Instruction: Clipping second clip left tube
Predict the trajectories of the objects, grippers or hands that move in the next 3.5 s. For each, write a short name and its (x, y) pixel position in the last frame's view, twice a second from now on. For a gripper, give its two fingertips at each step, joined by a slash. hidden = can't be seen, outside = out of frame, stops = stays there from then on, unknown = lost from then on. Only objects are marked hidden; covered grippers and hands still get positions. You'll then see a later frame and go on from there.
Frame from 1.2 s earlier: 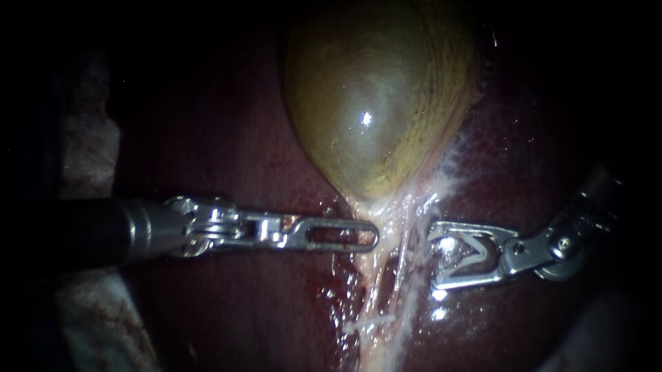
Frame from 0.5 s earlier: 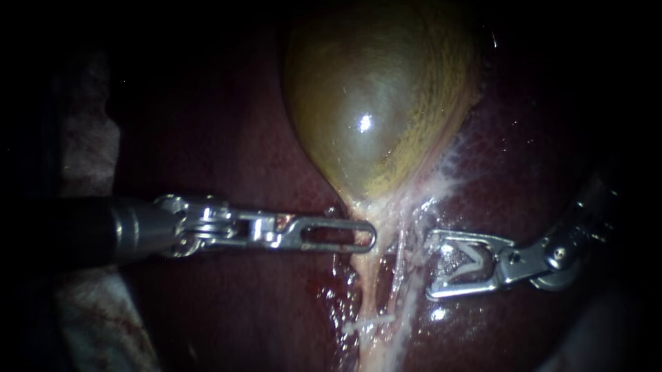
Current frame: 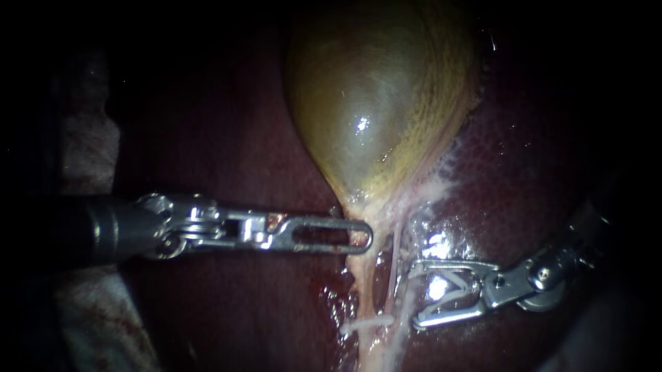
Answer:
white surgical clip: (442, 292) (424, 292) (408, 294) (395, 302) (375, 308) (370, 314) stops
right gripper: (413, 265)/(415, 325) (396, 265)/(398, 322) (383, 269)/(382, 322) (374, 278)/(367, 328) (349, 286)/(349, 334) (339, 297)/(342, 336) (337, 312)/(338, 330) (340, 309)/(341, 324)

